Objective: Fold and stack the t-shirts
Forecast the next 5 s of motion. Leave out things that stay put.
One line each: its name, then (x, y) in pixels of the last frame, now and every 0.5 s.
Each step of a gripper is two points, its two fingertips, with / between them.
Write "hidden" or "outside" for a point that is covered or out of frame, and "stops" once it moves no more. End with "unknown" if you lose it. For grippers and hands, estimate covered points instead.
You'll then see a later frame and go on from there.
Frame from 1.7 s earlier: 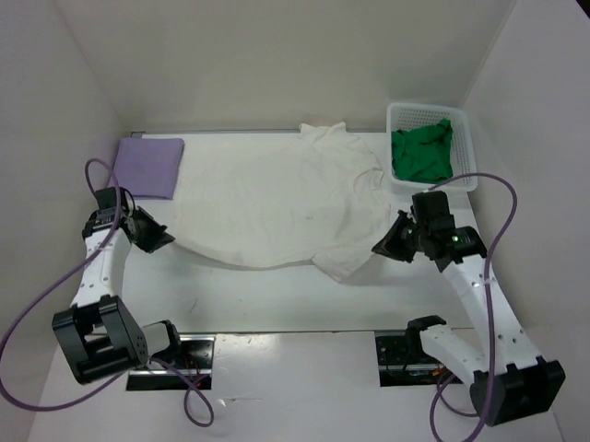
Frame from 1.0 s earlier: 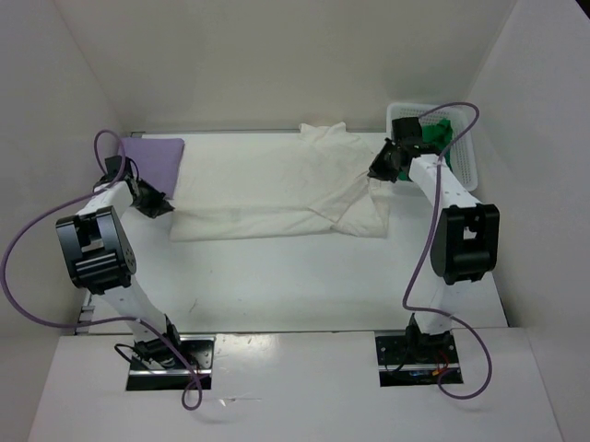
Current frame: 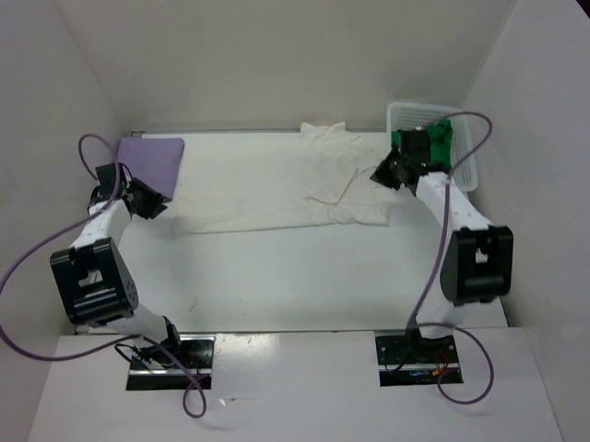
white t-shirt: (285, 183) (285, 183) (285, 183) (284, 184) (278, 188) (277, 190) (277, 191) (278, 196) (278, 198) (279, 199) (291, 210)
robot's left gripper: (166, 206)/(169, 200) (177, 238)/(180, 231) (180, 229)/(180, 229) (180, 227)/(180, 227) (171, 246)/(171, 246) (171, 245)/(171, 245) (170, 246)/(170, 246) (179, 256)/(179, 256) (175, 250)/(175, 250) (175, 251)/(175, 251) (173, 260)/(173, 260)
robot's right gripper: (372, 177)/(372, 177) (378, 222)/(387, 231) (384, 221)/(385, 223) (389, 221)/(389, 221) (400, 230)/(401, 231) (378, 215)/(385, 222) (391, 224)/(391, 224) (406, 228)/(407, 230) (388, 225)/(398, 236) (394, 225)/(394, 225) (397, 246)/(397, 246)

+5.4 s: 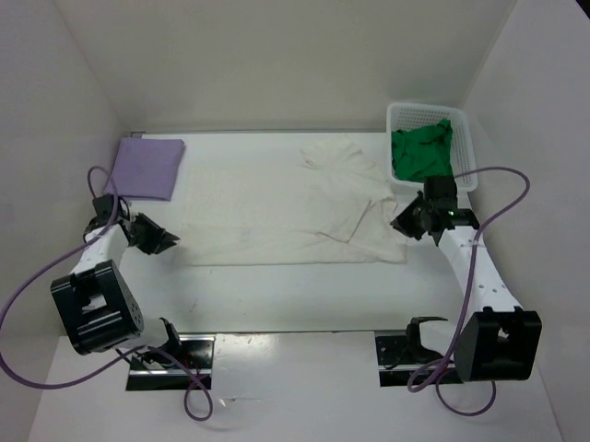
white t-shirt: (292, 212) (292, 212) (292, 212) (292, 212) (292, 212) (292, 212) (291, 221) (289, 239) stops
robot's left gripper: (176, 242)/(177, 239) (229, 236)/(229, 236) (230, 237)/(230, 237) (228, 238)/(228, 238) (228, 238)/(228, 238) (259, 245)/(259, 245) (252, 266)/(252, 266) (244, 291)/(244, 290) (206, 170)/(206, 170) (178, 182)/(184, 178) (185, 185)/(188, 183)
robot's right gripper: (392, 225)/(393, 225) (344, 233)/(351, 238) (344, 240)/(346, 242) (341, 226)/(341, 226) (323, 201)/(331, 207) (325, 234)/(325, 234) (320, 259)/(320, 259) (328, 285)/(328, 285) (321, 217)/(321, 217) (320, 217)/(320, 217) (316, 208)/(316, 208)

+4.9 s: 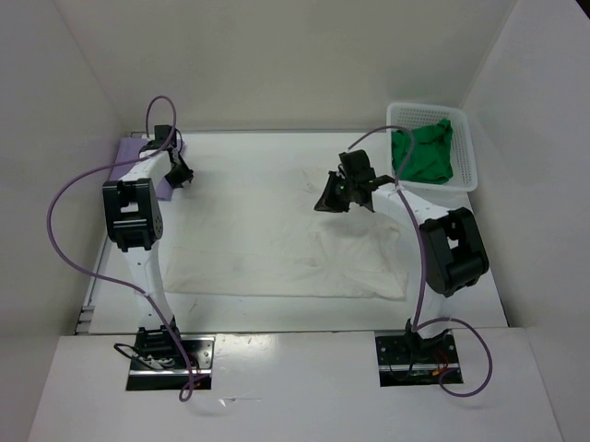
white t-shirt: (288, 239) (288, 239) (288, 239) (288, 239) (288, 239) (288, 239) (285, 243) (285, 254) (286, 257) stops
robot's left gripper: (183, 186)/(189, 182) (186, 186)/(186, 186) (188, 187)/(188, 187) (190, 186)/(190, 186) (189, 183)/(189, 183) (189, 187)/(189, 187) (181, 199)/(181, 199) (172, 207)/(172, 207) (169, 241)/(169, 241) (172, 226)/(174, 224) (207, 240)/(209, 238)
robot's right gripper: (316, 208)/(316, 208) (325, 172)/(331, 175) (345, 151)/(354, 155) (345, 152)/(352, 154) (343, 155)/(343, 155) (354, 164)/(354, 164) (384, 195)/(384, 195) (390, 216)/(390, 216) (396, 241)/(396, 241) (376, 237)/(376, 237) (334, 233)/(347, 237)

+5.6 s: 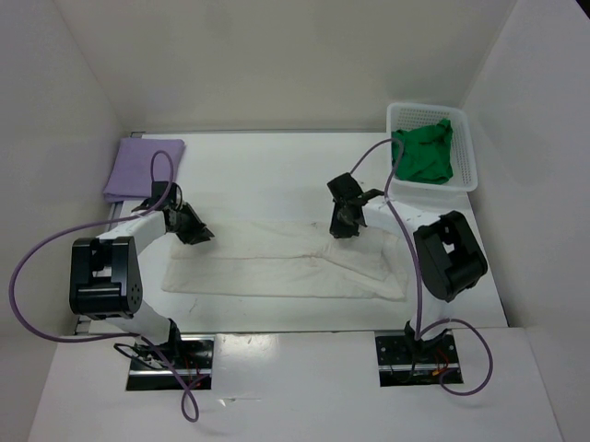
white t-shirt: (286, 259) (286, 259) (286, 259) (286, 259) (286, 259) (283, 255) (278, 249) stops
robot's left gripper: (210, 237)/(212, 235) (213, 236)/(215, 234) (220, 231)/(222, 229) (294, 221)/(300, 219) (325, 229)/(331, 228) (312, 222)/(317, 221) (299, 216)/(304, 214) (311, 223)/(317, 221) (311, 221)/(317, 219) (307, 217)/(312, 215) (301, 213)/(306, 211)
robot's right gripper: (336, 236)/(336, 236) (329, 256)/(329, 256) (320, 268)/(325, 269) (385, 229)/(391, 236) (381, 232)/(388, 239) (376, 228)/(385, 238) (367, 227)/(372, 233) (362, 208)/(368, 214) (354, 206)/(360, 211) (357, 209)/(357, 209) (364, 219)/(364, 219)

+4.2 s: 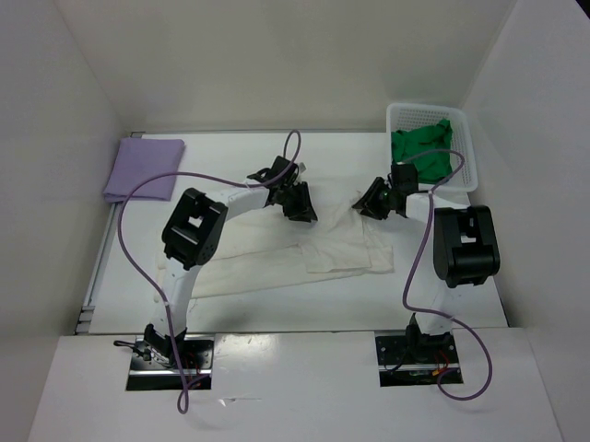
robot's left gripper: (310, 220)/(316, 218) (304, 215)/(309, 213) (299, 212)/(304, 210) (293, 212)/(298, 210) (285, 219)/(291, 217) (292, 255)/(299, 254) (296, 278)/(306, 278) (301, 266)/(312, 263) (310, 264)/(313, 264) (311, 264)/(311, 264) (303, 265)/(303, 265)
robot's right gripper: (354, 207)/(360, 211) (359, 212)/(359, 212) (367, 224)/(367, 224) (370, 228)/(375, 232) (369, 217)/(369, 217) (366, 251)/(372, 257) (363, 261)/(370, 267) (366, 262)/(368, 263) stops

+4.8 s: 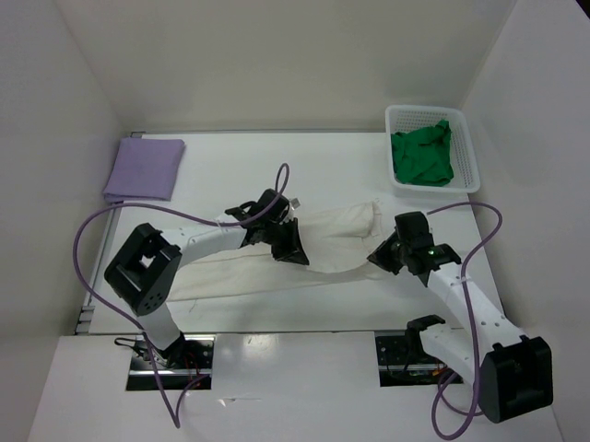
robot's left gripper: (308, 262)/(308, 262) (299, 273)/(302, 272) (294, 257)/(302, 255) (307, 272)/(318, 270) (310, 274)/(318, 273) (315, 272)/(315, 272) (306, 274)/(306, 274) (291, 281)/(299, 279) (301, 245)/(309, 244) (268, 229)/(275, 225) (262, 228)/(269, 223)
robot's right gripper: (369, 258)/(369, 258) (369, 258)/(369, 258) (368, 243)/(372, 247) (371, 222)/(378, 228) (370, 215)/(377, 221) (371, 217)/(379, 223) (370, 214)/(370, 214) (370, 207)/(377, 213) (366, 216)/(371, 220) (376, 220)/(376, 220) (381, 218)/(388, 225)

